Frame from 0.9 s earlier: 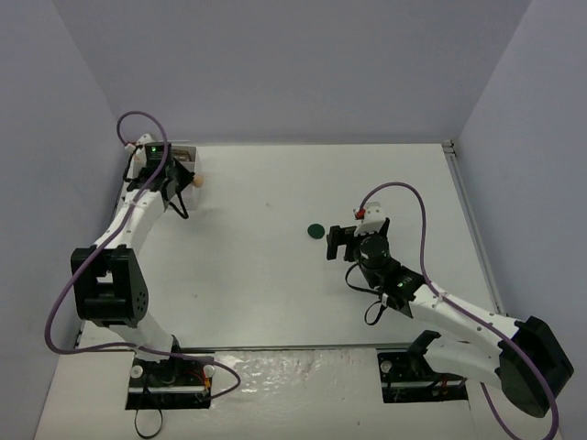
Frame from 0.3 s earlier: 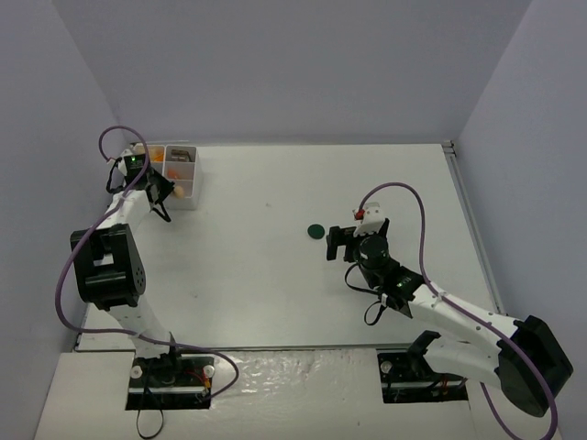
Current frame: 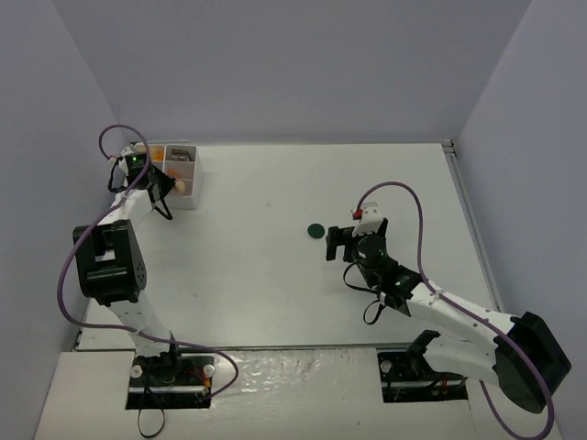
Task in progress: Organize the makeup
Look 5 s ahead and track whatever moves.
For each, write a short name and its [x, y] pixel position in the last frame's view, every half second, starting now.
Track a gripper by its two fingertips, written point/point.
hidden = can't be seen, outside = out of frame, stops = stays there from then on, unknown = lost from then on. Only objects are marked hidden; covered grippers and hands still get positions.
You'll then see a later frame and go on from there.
dark green round makeup puff: [316, 231] [316, 231] [316, 231] [316, 231] [316, 231] [316, 231] [316, 231] [317, 232] [251, 203] [179, 197] [172, 195]
robot's left gripper: [171, 186]/[173, 184] [167, 193]/[178, 179] [187, 181]/[205, 169] [285, 219]/[306, 217] [300, 242]/[309, 239] [306, 239]/[314, 233] [310, 236]/[316, 230] [312, 235]/[313, 233] [251, 202]/[252, 201] [165, 201]/[167, 199] [166, 195]/[167, 193]

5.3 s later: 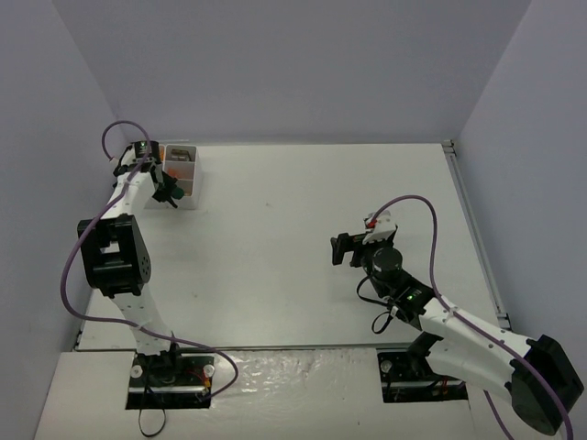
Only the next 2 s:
robot's left gripper: [171, 196]/[172, 194] [171, 193]/[174, 190] [168, 187]/[174, 179] [96, 205]/[130, 189] [117, 259]/[161, 255]
robot's right gripper: [332, 238]/[365, 232] [331, 238]/[364, 232] [330, 239]/[363, 232] [358, 209]/[396, 208] [395, 223]/[435, 226]

